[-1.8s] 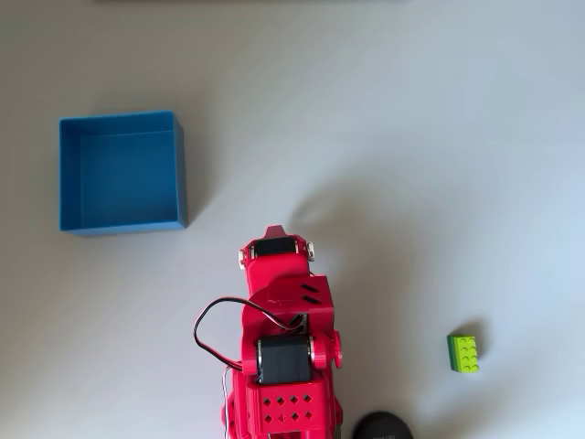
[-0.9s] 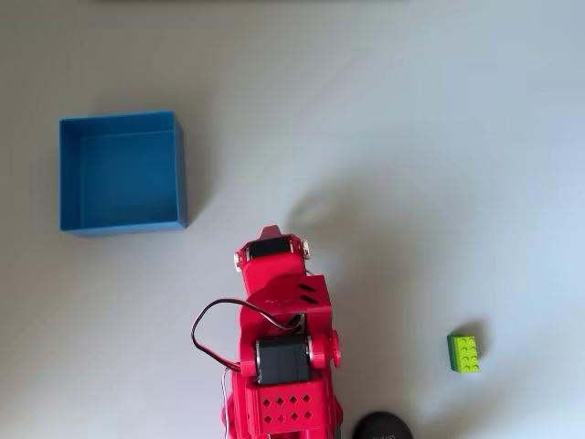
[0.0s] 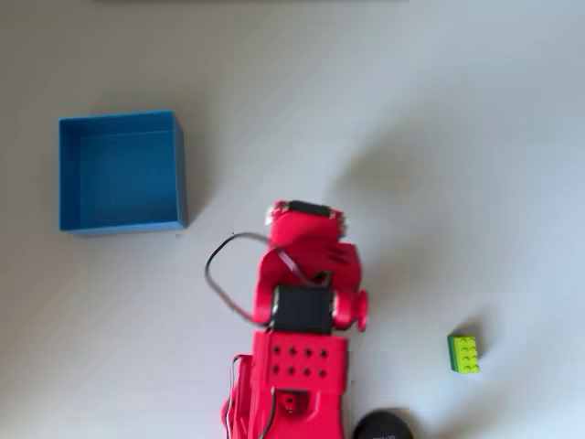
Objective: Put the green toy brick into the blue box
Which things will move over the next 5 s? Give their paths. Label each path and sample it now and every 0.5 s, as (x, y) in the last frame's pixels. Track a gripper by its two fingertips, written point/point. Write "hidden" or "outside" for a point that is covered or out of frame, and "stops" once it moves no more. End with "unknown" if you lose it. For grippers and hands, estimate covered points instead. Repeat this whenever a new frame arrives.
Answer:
green toy brick: (463, 353) (463, 353) hidden hidden hidden hidden hidden (462, 347) (461, 331) (460, 315) hidden
red gripper: (311, 215)/(309, 227) (393, 217)/(386, 229) (422, 251)/(405, 266) (452, 285)/(424, 303) (476, 316)/(438, 336) (482, 335)/(440, 353) (479, 348)/(448, 359) (476, 348)/(453, 355) (475, 329)/(452, 339) (474, 311)/(451, 323) (411, 264)/(395, 280)

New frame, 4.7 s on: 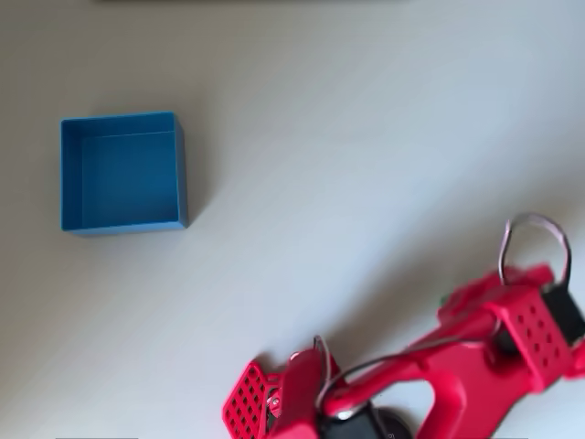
red gripper: (473, 304)/(451, 316) (369, 238)/(358, 255) (265, 173)/(265, 194) (160, 156)/(171, 178) (112, 173)/(127, 192) (108, 172)/(127, 196) (121, 166)/(140, 194) (143, 164)/(160, 193) (165, 162)/(179, 191) (202, 180)/(212, 204) (243, 204)/(248, 221)

